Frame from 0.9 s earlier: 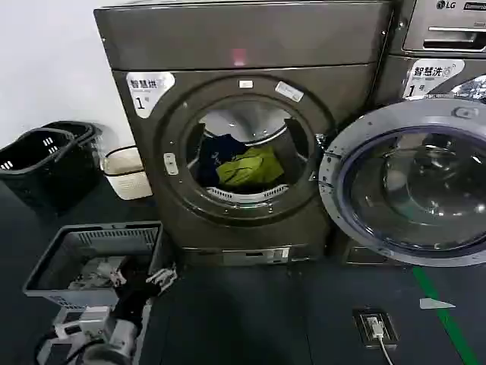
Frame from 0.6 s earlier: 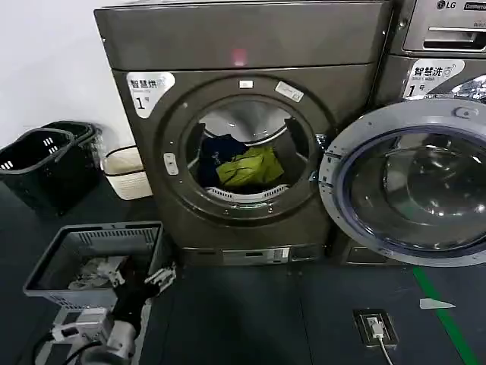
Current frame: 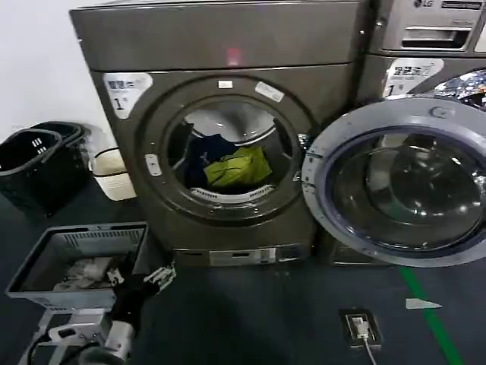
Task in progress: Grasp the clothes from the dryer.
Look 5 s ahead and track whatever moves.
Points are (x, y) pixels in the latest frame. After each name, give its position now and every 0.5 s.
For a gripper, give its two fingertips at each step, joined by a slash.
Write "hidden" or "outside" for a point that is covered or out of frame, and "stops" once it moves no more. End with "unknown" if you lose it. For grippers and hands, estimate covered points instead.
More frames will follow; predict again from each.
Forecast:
yellow-green garment: (238, 168) (228, 168) (216, 169) (217, 173) (217, 180) (216, 191) (215, 202) (214, 214) (214, 220) (215, 224) (215, 228)
robot's left gripper: (145, 237)/(176, 237) (149, 237)/(180, 237) (150, 237)/(181, 237) (153, 233)/(184, 235) (157, 233)/(188, 235) (157, 233)/(188, 235) (156, 233)/(187, 236) (156, 233)/(187, 235) (157, 232)/(188, 234) (170, 217)/(199, 219) (190, 183)/(214, 185)

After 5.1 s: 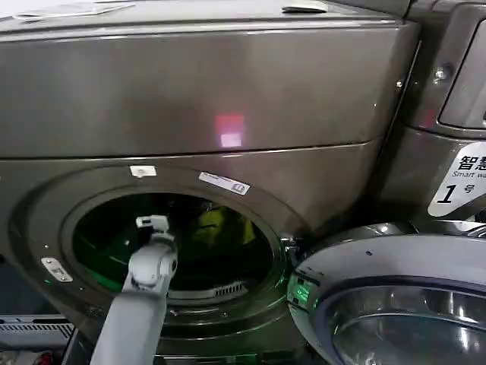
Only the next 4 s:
yellow-green garment: (215, 229) (215, 229) (216, 229) (216, 230) (217, 230) (217, 230) (213, 227) (202, 224) (194, 225)
robot's left gripper: (193, 179)/(216, 181) (218, 161)/(237, 170) (238, 177)/(247, 194) (227, 192)/(228, 211) (221, 210)/(220, 217) (220, 216)/(220, 216) (237, 200)/(237, 200) (231, 169)/(231, 169) (204, 161)/(204, 161)

